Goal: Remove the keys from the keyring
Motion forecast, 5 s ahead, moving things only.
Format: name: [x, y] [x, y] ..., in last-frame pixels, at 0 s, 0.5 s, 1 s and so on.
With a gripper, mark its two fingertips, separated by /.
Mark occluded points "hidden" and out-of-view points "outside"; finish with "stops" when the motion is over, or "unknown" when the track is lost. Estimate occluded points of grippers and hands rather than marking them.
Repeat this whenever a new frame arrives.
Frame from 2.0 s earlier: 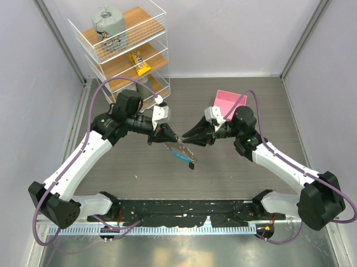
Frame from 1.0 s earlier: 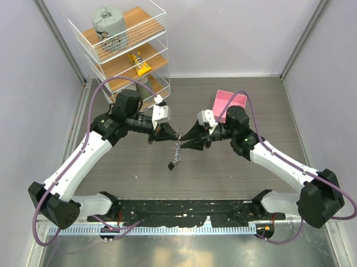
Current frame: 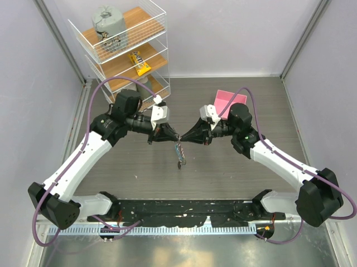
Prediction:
metal keyring with blue grip and keys: [180, 152] [176, 153] [173, 154] [175, 155] [178, 153] [181, 152] [183, 153] [185, 155] [185, 156] [181, 158] [180, 160]
robot's left gripper: [179, 138]/[179, 139] [177, 139]/[177, 139] [176, 140]/[176, 141] [176, 142]/[176, 142] [178, 144]/[178, 144] [175, 146]/[176, 146] [178, 144]/[178, 144] [179, 143]/[179, 143] [179, 145]/[179, 145] stops
robot's right gripper: [180, 139]/[180, 139] [179, 141]/[179, 140] [178, 147]/[178, 146] [180, 144]/[180, 143] [179, 145]/[179, 142] [183, 141]/[184, 137] [183, 144]/[185, 140] [182, 143]/[183, 140] [180, 144]/[180, 142] [179, 145]/[179, 143] [180, 145]/[180, 144]

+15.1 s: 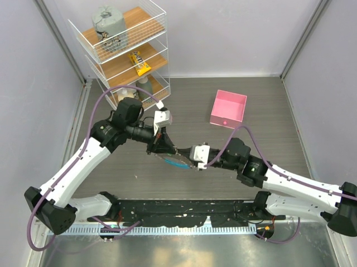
metal keyring with blue grip and keys: [175, 160] [179, 152] [177, 149] [172, 149] [169, 147] [170, 148] [173, 150] [176, 152] stops
robot's left gripper: [176, 150]/[176, 151] [177, 143]/[177, 144] [177, 139]/[177, 140] [176, 138]/[176, 139] [174, 137]/[174, 137] [174, 138]/[174, 138] [174, 141]/[174, 141] stops
robot's right gripper: [177, 151]/[177, 150] [175, 155]/[175, 153] [186, 139]/[188, 134] [180, 138]/[182, 134] [175, 148]/[178, 142] [178, 145]/[180, 139] [182, 134]/[184, 129] [177, 133]/[179, 128] [179, 141]/[180, 135] [177, 144]/[178, 138] [175, 145]/[176, 141]

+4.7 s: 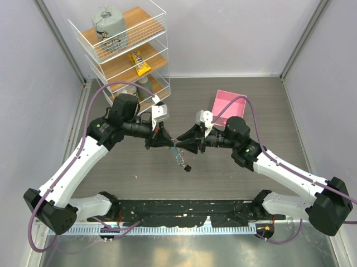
metal keyring with blue grip and keys: [178, 154] [175, 152] [175, 154] [175, 156] [176, 153] [176, 145] stops
robot's left gripper: [174, 143]/[174, 143] [174, 144]/[174, 144] [174, 145]/[174, 145] [176, 148]/[176, 148] [177, 147]/[177, 147] [177, 135]/[177, 135] [175, 133]/[175, 133] stops
robot's right gripper: [176, 145]/[177, 139] [174, 146]/[175, 142] [175, 144]/[175, 144] [177, 148]/[177, 147] [178, 149]/[178, 149] [178, 154]/[179, 147] [178, 139]/[181, 135] [179, 145]/[182, 140] [178, 144]/[180, 141] [174, 142]/[176, 139] [172, 142]/[174, 139]

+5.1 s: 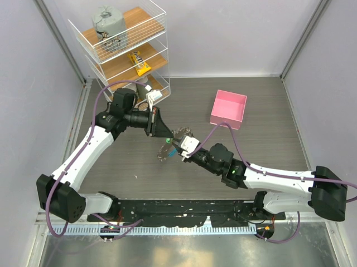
metal keyring with blue grip and keys: [175, 144] [170, 145] [172, 146] [174, 147] [175, 148] [175, 148] [175, 149] [175, 148] [178, 151] [182, 154] [189, 159]
robot's left gripper: [173, 135]/[174, 135] [173, 135]/[174, 135] [174, 135]/[174, 135] [174, 137]/[175, 137] [174, 138]/[174, 139] [174, 139]/[174, 139] [174, 142]/[174, 143] [174, 143]/[174, 143] [176, 143]/[176, 142] [177, 144]/[177, 144] [182, 150]/[182, 149]
robot's right gripper: [172, 142]/[174, 139] [172, 141]/[173, 139] [172, 140]/[173, 139] [174, 141]/[174, 141] [177, 147]/[180, 142] [173, 144]/[176, 139] [172, 142]/[174, 140] [174, 143]/[175, 142] [177, 148]/[177, 148] stops

